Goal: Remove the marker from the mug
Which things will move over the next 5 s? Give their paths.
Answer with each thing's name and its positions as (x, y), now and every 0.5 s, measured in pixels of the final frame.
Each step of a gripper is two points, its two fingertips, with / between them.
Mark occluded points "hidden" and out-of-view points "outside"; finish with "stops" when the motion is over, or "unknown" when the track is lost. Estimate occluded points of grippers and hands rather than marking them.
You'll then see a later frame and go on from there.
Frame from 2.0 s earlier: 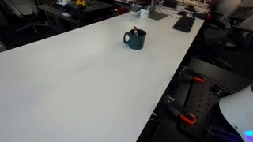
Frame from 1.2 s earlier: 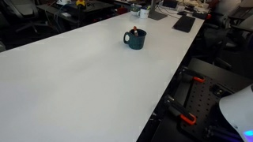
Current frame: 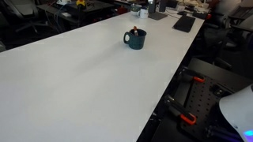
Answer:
gripper: (161, 12)/(152, 13) (156, 15)/(145, 13) (150, 11)/(138, 8) (147, 16)/(136, 12) (144, 17)/(133, 13) (139, 17)/(128, 12) (138, 16)/(127, 10) (138, 18)/(127, 12) (138, 26)/(127, 21) (139, 28)/(128, 24) (139, 29)/(130, 26)

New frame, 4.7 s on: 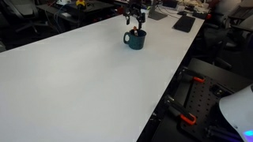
red and white marker: (136, 35) (135, 36) (133, 37) (132, 32) (130, 27) (128, 22) (131, 19) (134, 18) (136, 15) (137, 12) (144, 10)
gripper: (139, 29)/(129, 25) (137, 30)/(132, 28) (136, 30)/(133, 29) (135, 29)/(133, 28) (132, 21)/(129, 20) (131, 14)/(129, 13) (133, 9)/(131, 8) (140, 12)/(138, 11) (143, 12)/(141, 11) (142, 3)/(140, 2) (148, 0)/outside

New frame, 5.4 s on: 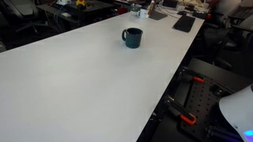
red and white marker: (150, 8) (149, 16) (147, 24) (145, 30) (144, 28) (143, 26) (142, 25) hidden hidden hidden hidden
gripper: outside (153, 15)/(152, 14) (150, 24)/(149, 23) (149, 25)/(147, 24) (148, 24)/(146, 22) (146, 20)/(144, 19) (145, 20)/(143, 19) stops

